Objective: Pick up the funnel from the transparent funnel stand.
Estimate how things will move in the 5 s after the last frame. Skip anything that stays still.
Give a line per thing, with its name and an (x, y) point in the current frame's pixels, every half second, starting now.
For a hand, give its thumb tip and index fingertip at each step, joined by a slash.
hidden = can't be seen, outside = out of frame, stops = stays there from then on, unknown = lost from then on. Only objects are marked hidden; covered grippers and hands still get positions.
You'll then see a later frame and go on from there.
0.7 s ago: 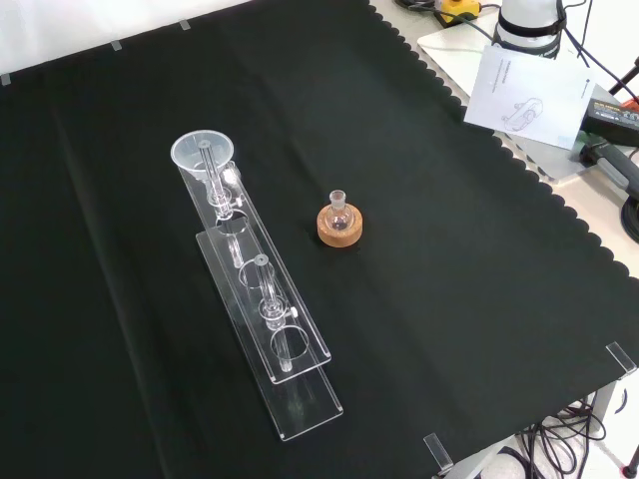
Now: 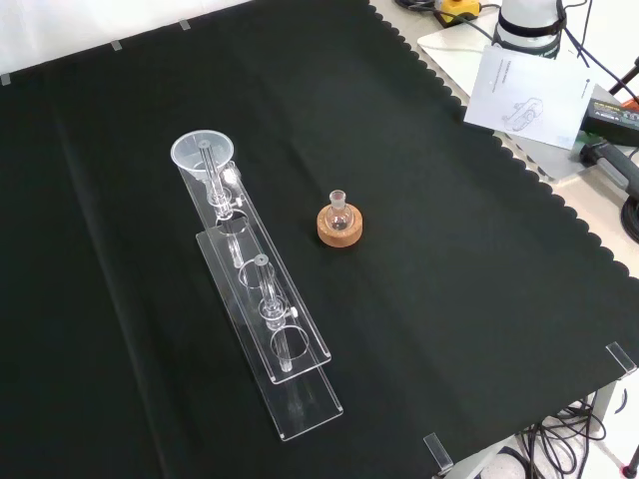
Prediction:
white five-fingered robot hand: outside outside outside (278, 28)/(204, 12) (262, 70)/(177, 56) (252, 106)/(160, 93) (241, 145)/(149, 136) (246, 161)/(149, 155) (249, 169)/(151, 167) (246, 174)/(149, 171) (243, 168)/(150, 160)

